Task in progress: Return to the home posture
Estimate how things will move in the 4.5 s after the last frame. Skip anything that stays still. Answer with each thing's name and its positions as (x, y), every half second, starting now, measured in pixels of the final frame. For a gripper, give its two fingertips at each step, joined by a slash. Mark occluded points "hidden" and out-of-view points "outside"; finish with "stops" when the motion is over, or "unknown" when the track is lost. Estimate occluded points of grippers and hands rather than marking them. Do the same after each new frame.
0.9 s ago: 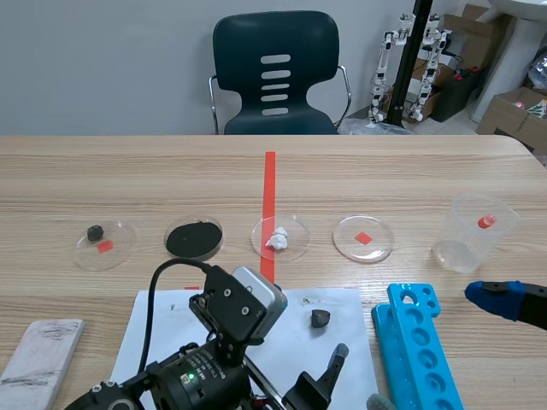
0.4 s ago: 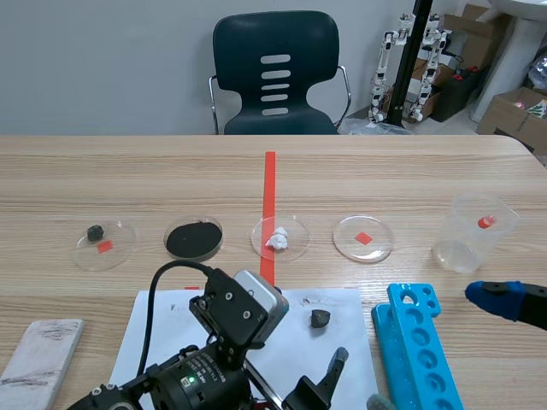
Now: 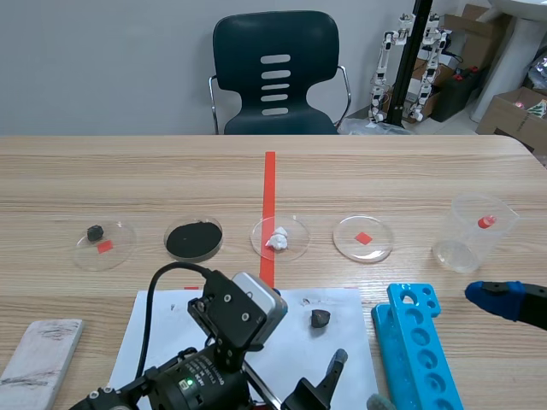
robot's left gripper: (282, 303)/(338, 352) (221, 288)/(278, 349) (99, 245)/(163, 307) (71, 270)/(138, 340) stops

